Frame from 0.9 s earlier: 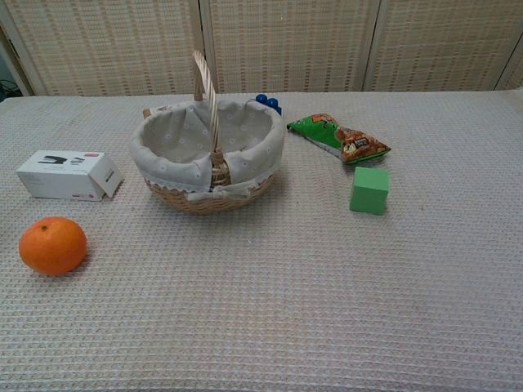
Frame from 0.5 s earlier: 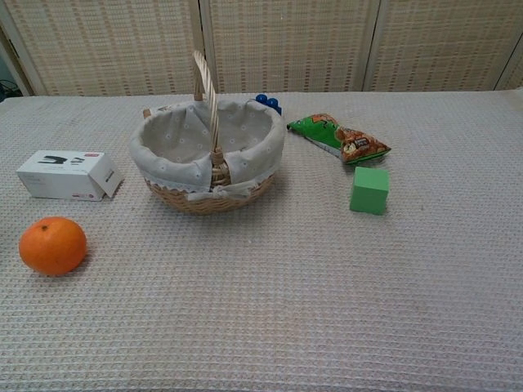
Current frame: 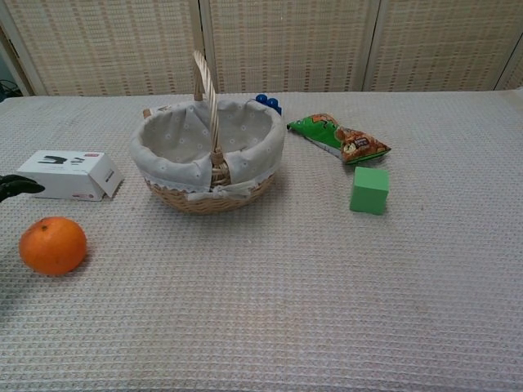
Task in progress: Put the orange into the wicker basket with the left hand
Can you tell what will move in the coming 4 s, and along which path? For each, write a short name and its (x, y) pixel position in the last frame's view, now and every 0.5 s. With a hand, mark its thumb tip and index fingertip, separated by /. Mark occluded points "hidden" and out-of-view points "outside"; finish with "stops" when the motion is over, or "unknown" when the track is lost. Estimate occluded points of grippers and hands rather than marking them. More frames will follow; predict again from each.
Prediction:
orange: (53, 246) (53, 246) (53, 246) (53, 247) (58, 234) (76, 143) (133, 105) (187, 98) (197, 109)
left robot hand: (0, 263)/(44, 189) (29, 272)/(73, 200) (42, 277)/(85, 208) (48, 278)/(84, 219) (55, 264)/(87, 209) (77, 173)/(104, 118) (135, 134)/(158, 81) (190, 127)/(209, 75) (197, 135)/(217, 79)

